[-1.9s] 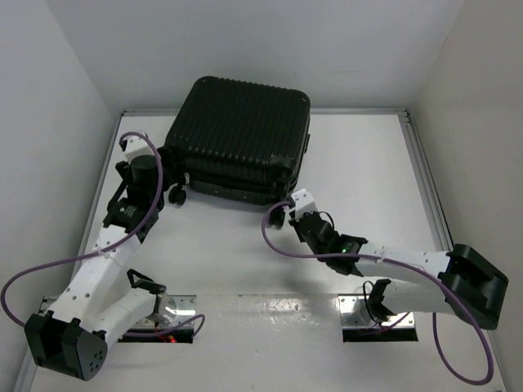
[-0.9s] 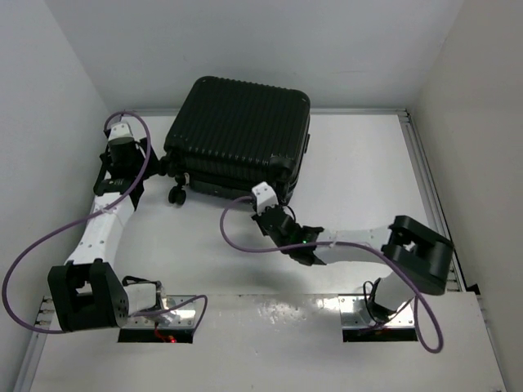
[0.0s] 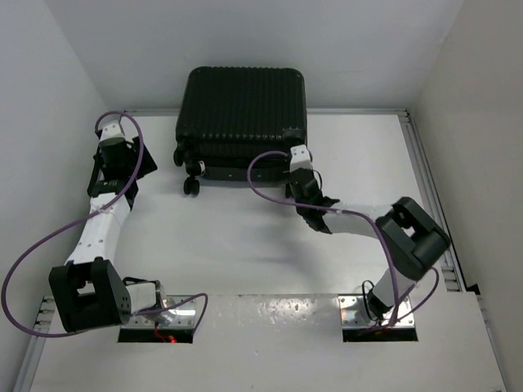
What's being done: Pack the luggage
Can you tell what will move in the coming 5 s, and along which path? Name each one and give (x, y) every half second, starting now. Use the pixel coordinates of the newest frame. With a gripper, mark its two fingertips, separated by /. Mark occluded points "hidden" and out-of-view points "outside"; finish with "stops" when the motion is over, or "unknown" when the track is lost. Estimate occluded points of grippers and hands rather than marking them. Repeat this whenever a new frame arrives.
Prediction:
robot's left gripper: (124, 171)/(148, 161) (128, 174)/(152, 164) (129, 182)/(153, 172) (128, 186)/(152, 175) (135, 184)/(158, 175) (151, 180)/(172, 175) (156, 179)/(177, 178) (158, 183)/(179, 182) (159, 184)/(180, 184) stops
robot's right gripper: (299, 173)/(300, 172) (318, 195)/(324, 193) (292, 185)/(302, 182) (298, 168)/(301, 167) (303, 168)/(303, 168) (307, 167)/(307, 167) (313, 166)/(313, 166) (313, 163)/(313, 163) (309, 162)/(309, 162) (304, 165)/(309, 167) (300, 164)/(306, 167)

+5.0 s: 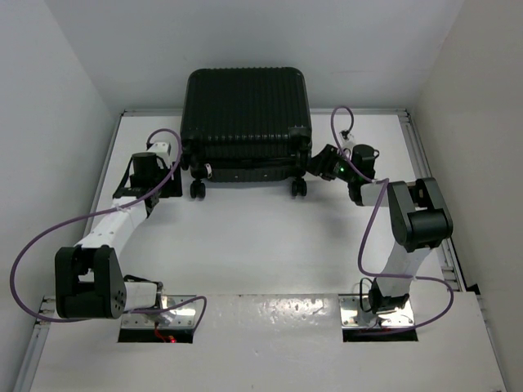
black ribbed suitcase: (246, 127) (246, 127) (246, 127) (244, 127) (244, 127) (237, 128) (228, 136) (235, 136) stops
robot's left gripper: (160, 187)/(181, 187) (163, 188)/(184, 188) (165, 190)/(185, 190) (164, 190)/(185, 190) (160, 190)/(184, 190) (160, 157)/(188, 159) (196, 171)/(220, 181) (243, 178)/(265, 187) (193, 159)/(215, 159) (147, 164)/(174, 166) (158, 164)/(177, 169)
robot's right gripper: (300, 164)/(306, 167) (302, 164)/(310, 167) (301, 162)/(308, 161) (301, 165)/(302, 164) (298, 166)/(298, 166) (276, 176)/(276, 176) (261, 195)/(261, 195) (283, 187)/(283, 187) (289, 185)/(289, 185) stops

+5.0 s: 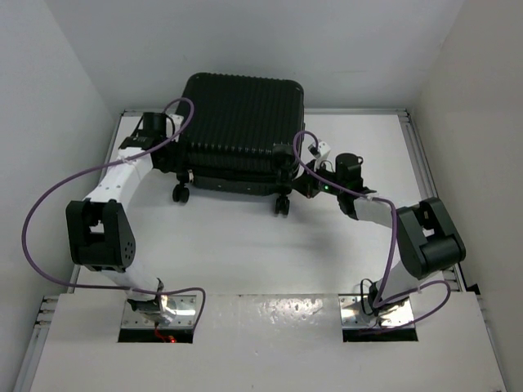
black ribbed suitcase: (236, 135) (232, 130) (225, 124) (223, 124) (217, 123) (215, 123) (213, 144) (210, 151) (207, 145) stops
robot's left gripper: (157, 165)/(177, 169) (155, 158)/(174, 164) (141, 147)/(164, 153) (196, 119)/(221, 133) (241, 167)/(267, 174) (245, 166)/(257, 170) (226, 197)/(237, 205) (196, 204)/(206, 213) (187, 196)/(196, 206) stops
robot's right gripper: (289, 183)/(289, 183) (293, 176)/(293, 176) (293, 147)/(293, 147) (284, 143)/(284, 143) (277, 145)/(277, 145) (276, 147)/(276, 147) (273, 179)/(273, 179) (306, 177)/(306, 177) (280, 179)/(288, 175) (257, 196)/(262, 188) (246, 198)/(249, 189)

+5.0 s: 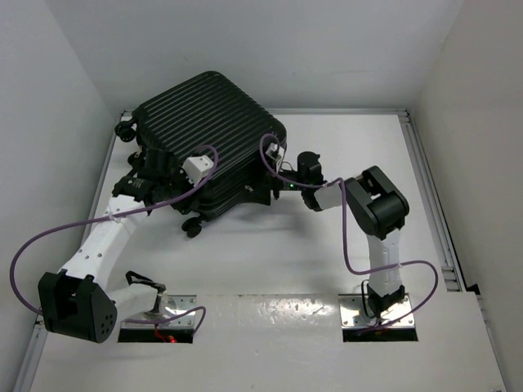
black ribbed suitcase: (207, 145) (206, 144) (203, 144) (196, 145) (201, 141) (213, 145) (212, 147) (210, 147) (204, 144) (194, 136) (191, 128)
robot's left gripper: (189, 196)/(198, 206) (189, 195)/(198, 204) (185, 195)/(194, 204) (165, 195)/(174, 206) (159, 183)/(167, 195) (161, 180)/(167, 194) (156, 182)/(160, 196) (153, 183)/(157, 196) (150, 184)/(155, 197) (147, 178)/(153, 191) (144, 170)/(153, 181)
robot's right gripper: (245, 198)/(248, 189) (240, 193)/(241, 190) (247, 185)/(247, 185) (277, 159)/(277, 159) (282, 163)/(282, 163) (300, 194)/(300, 194) (281, 205)/(296, 189) (273, 183)/(279, 174) (271, 175)/(271, 175) (268, 148)/(268, 148) (258, 129)/(258, 129)

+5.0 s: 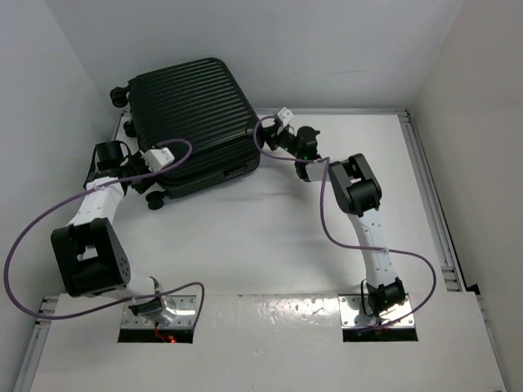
black ribbed suitcase: (191, 128) (191, 128) (155, 147) (126, 168) stops
robot's left gripper: (144, 170)/(153, 181) (121, 159)/(152, 164) (90, 144)/(125, 147) (126, 151)/(153, 160) (131, 157)/(157, 165) (130, 157)/(157, 165) (129, 157)/(156, 165) (129, 157)/(156, 165) (126, 156)/(153, 164) (126, 155)/(154, 164) (173, 173)/(196, 187)
robot's right gripper: (258, 129)/(258, 129) (250, 121)/(250, 121) (224, 154)/(224, 154) (191, 169)/(191, 169) (225, 182)/(227, 176) (197, 201)/(200, 188) (190, 202)/(193, 192) (181, 203)/(182, 196) (182, 193)/(182, 193) (192, 148)/(192, 148) (200, 145)/(200, 145)

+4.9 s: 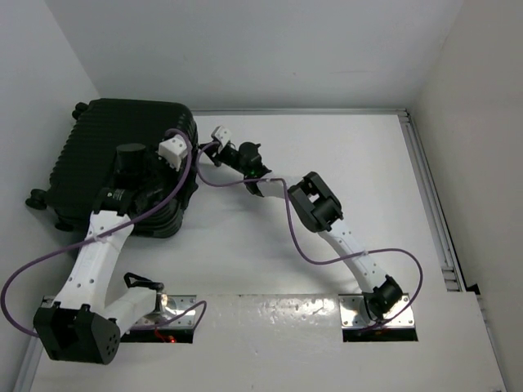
black ribbed suitcase: (123, 167) (130, 168) (130, 168) (130, 168) (130, 168) (129, 168) (129, 168) (145, 160) (173, 150) (201, 141) (218, 135)
robot's left gripper: (174, 171)/(197, 186) (150, 174)/(179, 181) (148, 170)/(178, 178) (190, 167)/(214, 180) (200, 176)/(224, 186) (193, 179)/(216, 186) (196, 179)/(204, 182) (222, 167)/(224, 169) (272, 189)/(272, 193) (258, 194)/(259, 196) (257, 193)/(258, 195)
robot's right gripper: (200, 145)/(200, 145) (214, 148)/(214, 148) (272, 166)/(279, 162) (252, 159)/(261, 153) (295, 156)/(307, 153) (298, 161)/(310, 158) (303, 160)/(315, 157) (312, 160)/(325, 158) (331, 165)/(342, 164) (303, 186)/(310, 185) (277, 176)/(291, 170)

